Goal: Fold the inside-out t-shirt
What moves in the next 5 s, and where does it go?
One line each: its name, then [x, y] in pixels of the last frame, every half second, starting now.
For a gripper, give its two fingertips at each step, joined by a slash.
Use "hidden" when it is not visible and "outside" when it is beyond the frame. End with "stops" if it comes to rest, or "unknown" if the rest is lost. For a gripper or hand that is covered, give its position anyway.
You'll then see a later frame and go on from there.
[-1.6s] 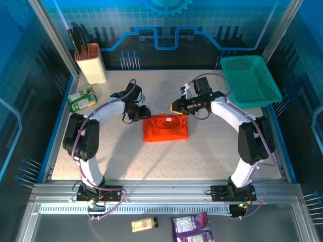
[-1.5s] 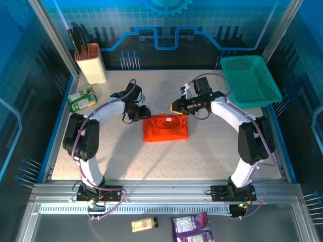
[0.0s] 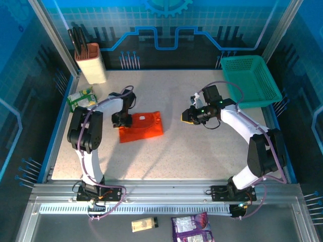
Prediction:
folded orange t-shirt: [140, 127] [112, 129] [97, 124] [93, 122] [88, 120] [87, 119] [86, 120] [84, 121] stops
robot's left gripper: [119, 127]/[125, 128] [90, 131]/[96, 132] [73, 123]/[80, 123] [64, 120]/[71, 120] [62, 109]/[70, 109] [113, 111]/[120, 110] [113, 128]/[120, 126] [105, 130]/[112, 129] [101, 117]/[118, 112] [93, 117]/[110, 113] [100, 115]/[117, 113]
robot's right gripper: [181, 120]/[184, 121] [189, 117]/[191, 118] [196, 121]/[198, 123] [196, 121]/[198, 122] [197, 121]/[199, 122] [197, 121]/[199, 122] [198, 122]/[200, 123] [197, 123]/[199, 124] [200, 117]/[215, 122] [214, 122]/[231, 124] [214, 112]/[232, 112]

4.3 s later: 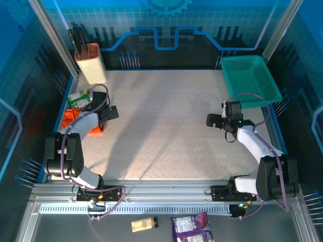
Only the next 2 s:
robot's left gripper: [95, 117]/[112, 113] [97, 114]/[114, 112] [104, 113]/[121, 112] stops
robot's right gripper: [210, 119]/[227, 122] [215, 115]/[232, 116] [213, 112]/[231, 112] stops

